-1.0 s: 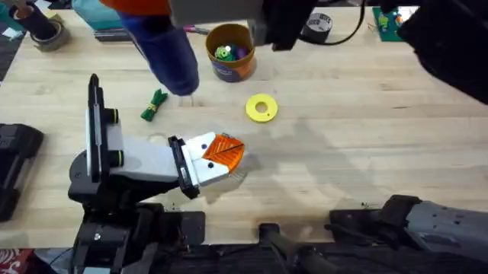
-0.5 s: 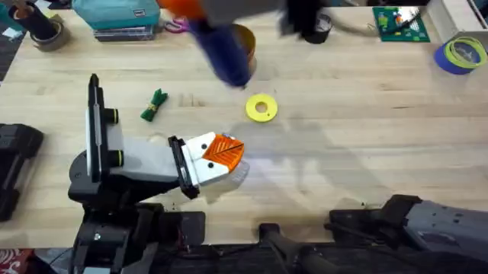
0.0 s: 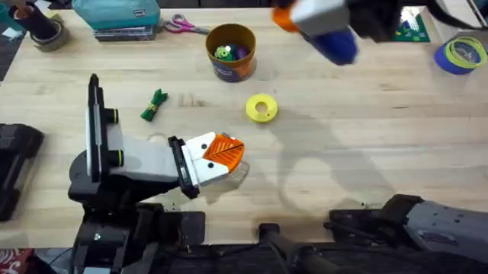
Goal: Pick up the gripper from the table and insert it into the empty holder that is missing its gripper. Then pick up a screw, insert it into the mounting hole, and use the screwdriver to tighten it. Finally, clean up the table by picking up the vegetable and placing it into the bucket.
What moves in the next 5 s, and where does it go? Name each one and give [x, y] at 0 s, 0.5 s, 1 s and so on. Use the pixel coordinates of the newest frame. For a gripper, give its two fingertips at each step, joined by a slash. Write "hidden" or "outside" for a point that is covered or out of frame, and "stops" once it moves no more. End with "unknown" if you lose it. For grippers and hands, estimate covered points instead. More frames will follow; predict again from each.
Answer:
blue electric screwdriver: [324, 32] [330, 63] [335, 88] [332, 91] stops
small metal screw: [226, 135] [226, 135] [226, 135] [226, 135] hidden hidden [246, 119] stops
left gripper: [243, 143]/[244, 146] [243, 143]/[244, 146] [243, 143]/[244, 146] [242, 141]/[245, 149] [236, 129]/[251, 162] [219, 123]/[244, 158] [193, 123]/[229, 143] [160, 106]/[205, 116] [154, 85]/[198, 93] [146, 89]/[180, 98] [140, 95]/[166, 106]
right gripper: [274, 18]/[294, 10] [298, 61]/[310, 50] [317, 99]/[323, 82] [317, 106]/[325, 70] [320, 72]/[333, 39] [346, 42]/[372, 17] [387, 15]/[432, 2] [361, 88]/[416, 69] stops

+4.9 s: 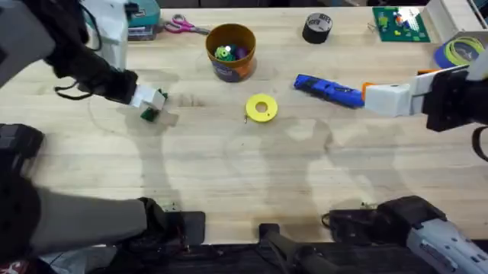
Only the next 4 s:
green toy vegetable bundle: [154, 105] [153, 105] [149, 104] [152, 62] [183, 16] [223, 23] [226, 33] [230, 42] [232, 47]
left gripper: [139, 91]/[165, 101] [145, 102]/[164, 111] [149, 103]/[156, 107] [152, 61]/[159, 66] [183, 15]/[191, 19] [216, 22]/[227, 27] [202, 26]/[222, 36] [187, 30]/[217, 45] [178, 33]/[214, 50]

